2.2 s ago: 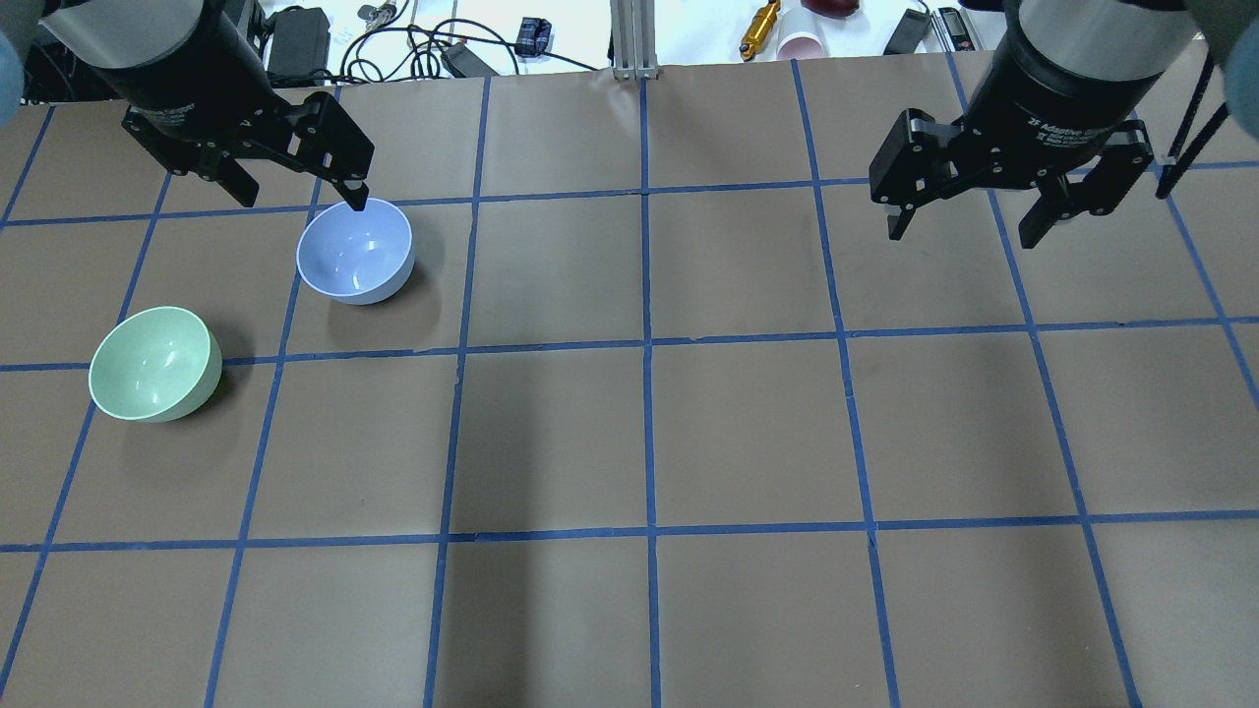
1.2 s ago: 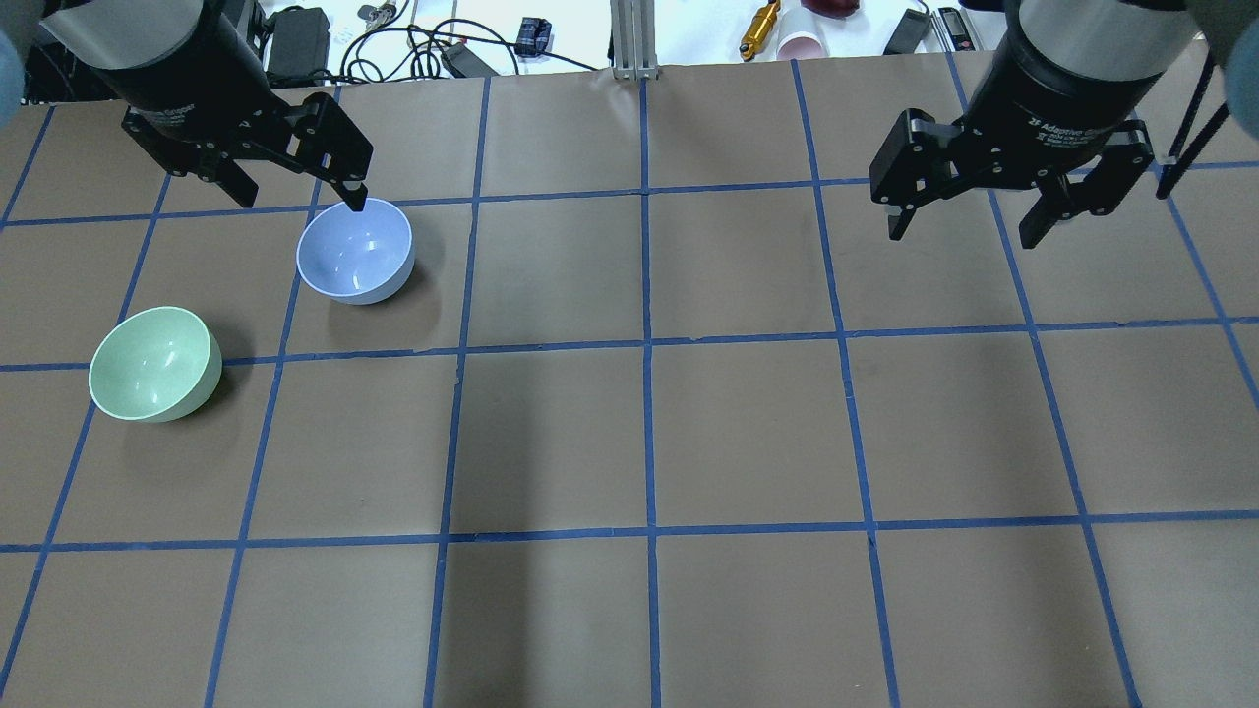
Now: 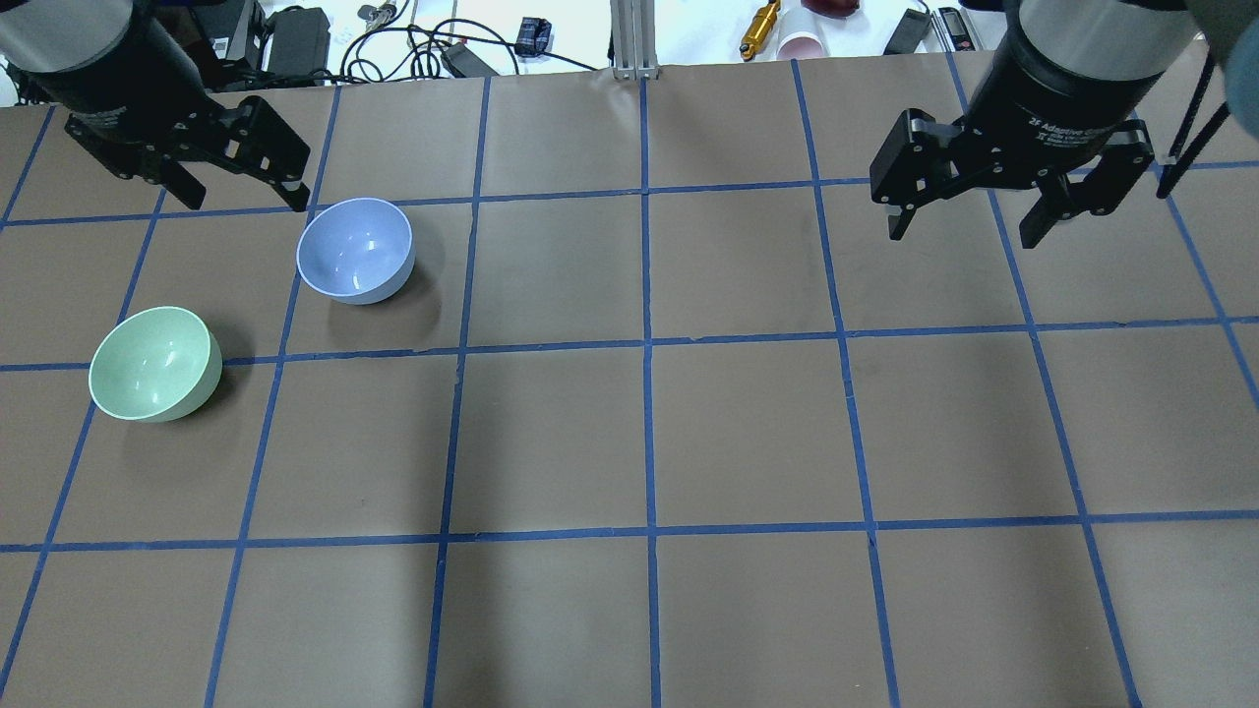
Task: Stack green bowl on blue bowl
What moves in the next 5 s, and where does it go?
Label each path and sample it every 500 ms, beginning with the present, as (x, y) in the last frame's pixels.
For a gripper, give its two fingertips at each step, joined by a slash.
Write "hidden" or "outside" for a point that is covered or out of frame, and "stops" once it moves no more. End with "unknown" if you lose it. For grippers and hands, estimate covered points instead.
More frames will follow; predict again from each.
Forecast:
robot's left gripper: (206, 203)/(301, 205) (130, 262)/(213, 255) (105, 297)/(181, 288) (64, 328)/(134, 319) (72, 355)/(135, 353) (88, 372)/(146, 371) (104, 377)/(148, 377) (116, 378)/(150, 377) (128, 383)/(152, 382) (139, 387)/(147, 387) (131, 383)/(139, 383)

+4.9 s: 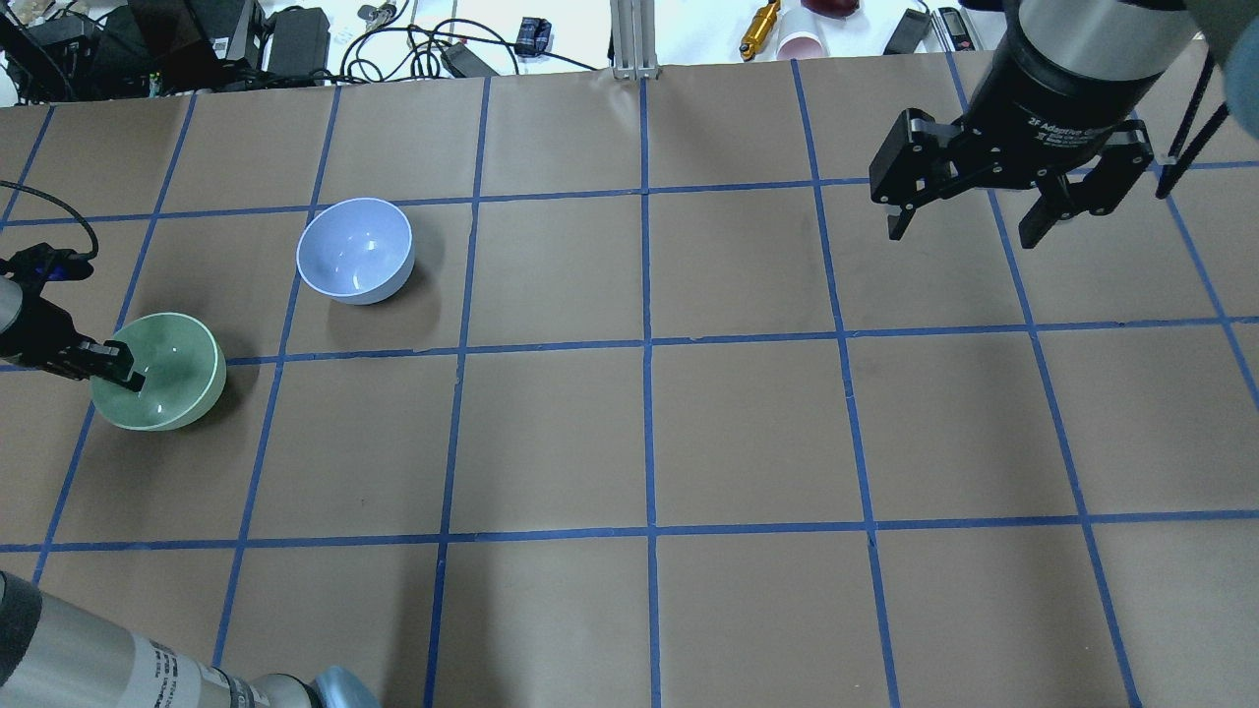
green bowl: (157, 372) (154, 365) (146, 348) (139, 305) (188, 274) (254, 235) (291, 195) (309, 204) (328, 219) (350, 242) (350, 242)
robot's left gripper: (134, 385)/(141, 384) (126, 378)/(131, 378) (120, 361)/(125, 361) (115, 324)/(119, 323) (167, 296)/(171, 295) (230, 258)/(235, 257) (265, 222)/(269, 220) (286, 235)/(291, 233) (292, 243)/(297, 241) (282, 247)/(306, 236) (268, 226)/(312, 206)

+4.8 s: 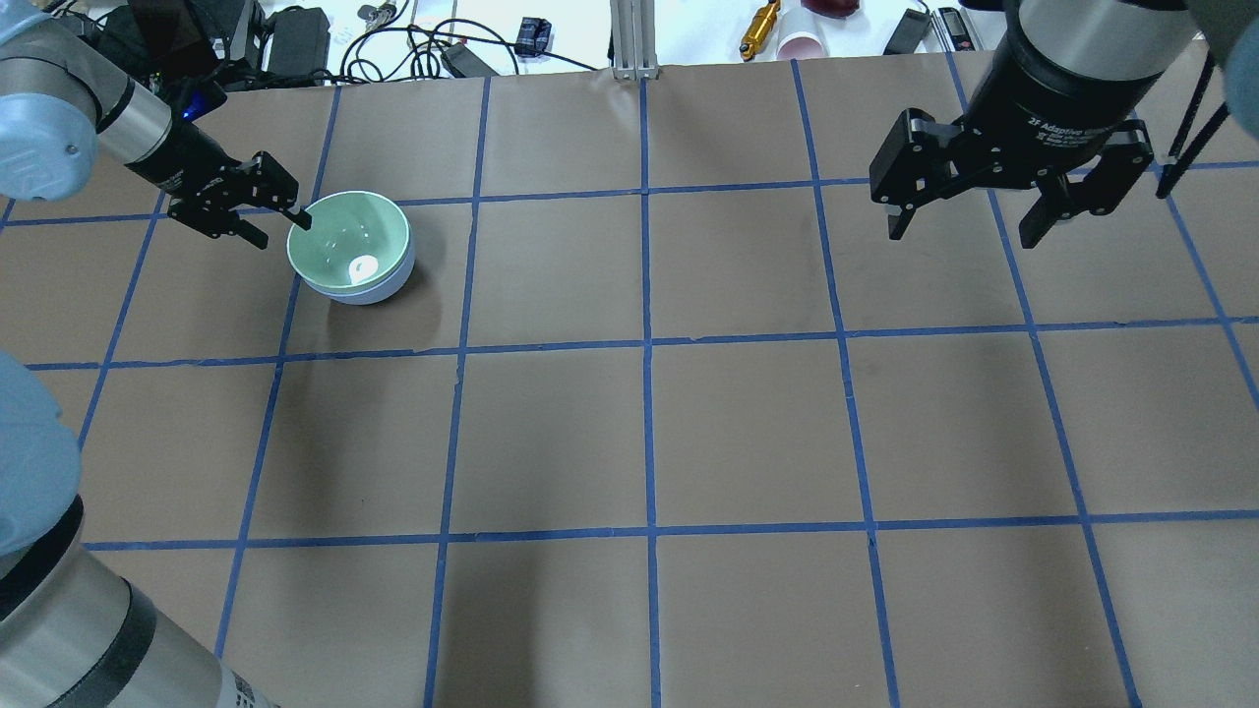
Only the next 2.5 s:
robot's left gripper: (269, 242)/(309, 224) (270, 200)/(326, 179) (292, 173)/(374, 160) (283, 186)/(378, 177) (274, 194)/(371, 186) (271, 189)/(368, 182)

